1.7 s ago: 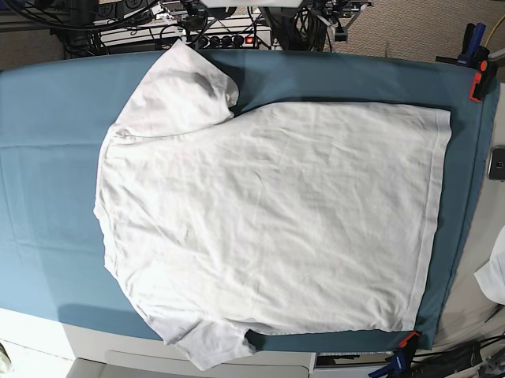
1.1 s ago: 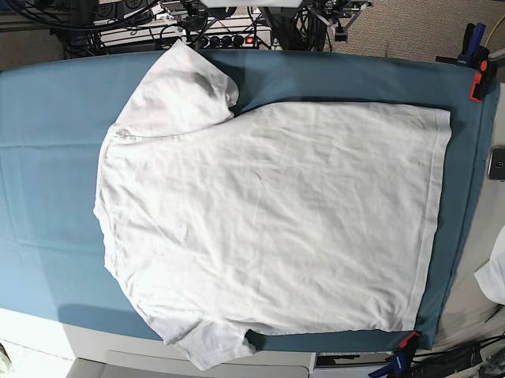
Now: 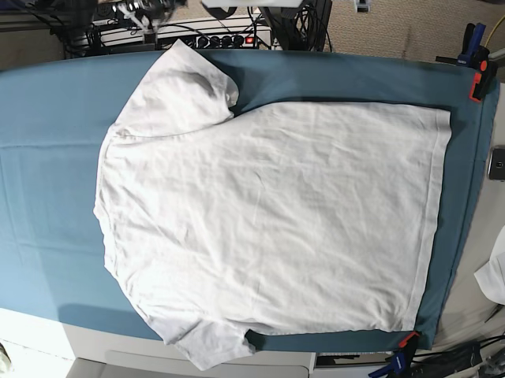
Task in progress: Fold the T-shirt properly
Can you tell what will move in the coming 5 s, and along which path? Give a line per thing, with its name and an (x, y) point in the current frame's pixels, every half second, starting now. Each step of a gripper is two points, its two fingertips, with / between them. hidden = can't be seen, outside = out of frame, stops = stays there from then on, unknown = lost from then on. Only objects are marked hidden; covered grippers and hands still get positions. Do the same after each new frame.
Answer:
robot's left gripper: outside outside (394, 40)/(394, 40) (401, 57)/(400, 57) (401, 59)/(401, 58) (402, 60)/(402, 60) (410, 66)/(397, 59) (419, 78)/(406, 72) (485, 134)/(474, 134) (467, 125)/(459, 126) (438, 127)/(428, 128)
robot's right gripper: (149, 10)/(149, 10) (114, 1)/(114, 1) (31, 90)/(31, 89) (112, 109)/(112, 109) (119, 81)/(119, 80) (157, 79)/(154, 75) (142, 77)/(139, 72) (168, 73)/(167, 72) (166, 70)/(165, 69) stops

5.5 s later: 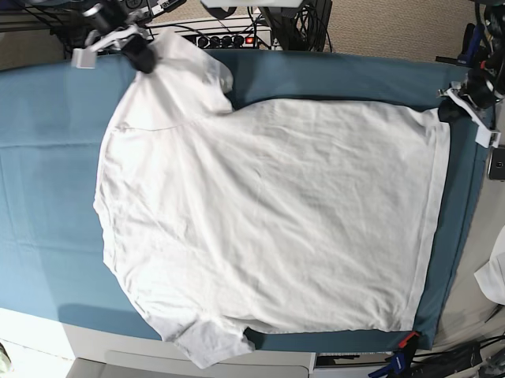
white T-shirt: (263, 206) (254, 183) (249, 163) (248, 170) (246, 177) (245, 184) (246, 187) (247, 190) stops
robot's left gripper: (444, 123)/(443, 123) (451, 95)/(451, 95) (438, 58)/(438, 58) (438, 59)/(437, 59) (430, 105)/(429, 104) (428, 145)/(427, 145) (441, 148)/(441, 148) (442, 151)/(441, 151) (438, 168)/(438, 168) (448, 172)/(430, 170) outside/(503, 199)
robot's right gripper: (156, 63)/(155, 63) (118, 38)/(117, 38) (123, 6)/(122, 6) (123, 2)/(122, 2) (105, 99)/(103, 99) (146, 138)/(145, 138) (135, 148)/(134, 148) (133, 154)/(131, 154) (133, 157)/(131, 157) (135, 156)/(125, 154) (73, 123)/(63, 117)

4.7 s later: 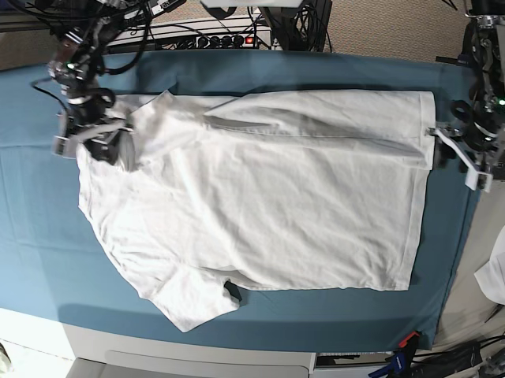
white T-shirt: (248, 193) (248, 193) (248, 193) (248, 193) (248, 193) (248, 193) (248, 193) (248, 193) (247, 192) (247, 189) (245, 177)
robot's left gripper: (464, 175)/(442, 171) outside outside outside/(486, 126) (503, 128)/(483, 124) (483, 103)/(463, 100) (471, 90)/(452, 89) (472, 90)/(453, 89) (462, 85)/(444, 86) (428, 113)/(413, 114) (421, 86)/(420, 86)
robot's right gripper: (119, 156)/(106, 153) (93, 94)/(84, 88) (98, 96)/(88, 91) (59, 81)/(53, 74) (93, 103)/(90, 96) (93, 103)/(93, 103) (91, 106)/(83, 98) (103, 130)/(94, 122) (92, 119)/(91, 118) (92, 119)/(92, 118) (86, 97)/(85, 97)

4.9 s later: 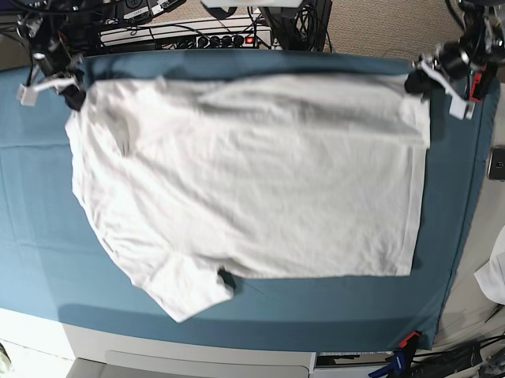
white T-shirt: (245, 179) (246, 170) (246, 167) (246, 167) (246, 167) (246, 167) (246, 167) (246, 168) (246, 168) (248, 170) (253, 168)
robot's left gripper: (414, 92)/(413, 92) (435, 87)/(431, 87) (486, 115)/(457, 107) (501, 237)/(482, 233) (438, 274)/(422, 276) (438, 243)/(424, 248) (406, 252)/(405, 253) (404, 260)/(403, 261) (403, 261)/(402, 261) (408, 269)/(407, 270) (421, 259)/(420, 260)
robot's right gripper: (88, 103)/(87, 103) (84, 94)/(83, 93) (12, 114)/(1, 108) (15, 217)/(1, 212) (121, 276)/(107, 275) (128, 266)/(114, 265) (127, 266)/(112, 265) (104, 238)/(91, 231) (119, 242)/(109, 233) (115, 241)/(113, 240) (114, 212)/(112, 212)

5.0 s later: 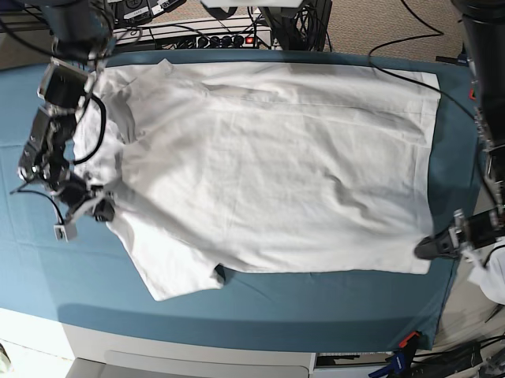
white T-shirt: (253, 168) (256, 141) (234, 127) (225, 121) (225, 121) (225, 121) (225, 121) (225, 121) (225, 120) stops
robot's left gripper: (421, 259)/(420, 260) (457, 212)/(456, 213) (452, 170)/(452, 170) (453, 188)/(452, 188) (453, 198)/(452, 198) stops
robot's right gripper: (114, 212)/(112, 212) (86, 170)/(84, 170) (46, 127)/(44, 127) (51, 150)/(35, 145) (76, 200)/(61, 193) (91, 192)/(91, 192) (86, 198)/(77, 194) (105, 196)/(95, 192) (101, 186)/(101, 186) (108, 161)/(107, 161) (142, 111)/(142, 111)

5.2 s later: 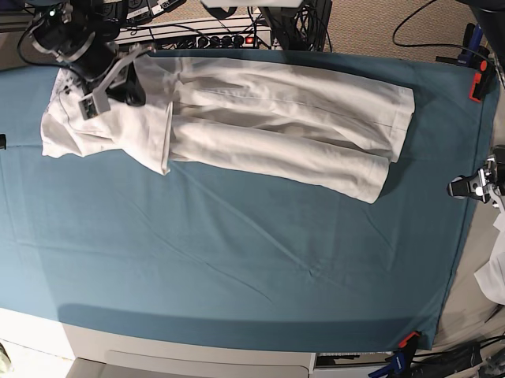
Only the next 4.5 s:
white T-shirt: (229, 117) (230, 117) (230, 117) (230, 117) (230, 117) (230, 117) (230, 117) (226, 115) (201, 112) (176, 112)
robot's left gripper: (452, 197)/(452, 198) (453, 197)/(451, 198) (447, 184)/(438, 189) (393, 175)/(385, 179) (400, 169)/(392, 172) (396, 161)/(386, 159) (382, 156)/(380, 155) (357, 152)/(356, 151) (298, 130)/(296, 127) (232, 135)/(231, 131)
robot's right gripper: (145, 93)/(144, 94) (153, 62)/(152, 63) (113, 120)/(91, 122) (95, 128)/(74, 125) (94, 128)/(74, 124) (94, 128)/(73, 124) (94, 128)/(73, 124) (78, 125)/(57, 120) (78, 108)/(61, 102) (84, 109)/(67, 103)

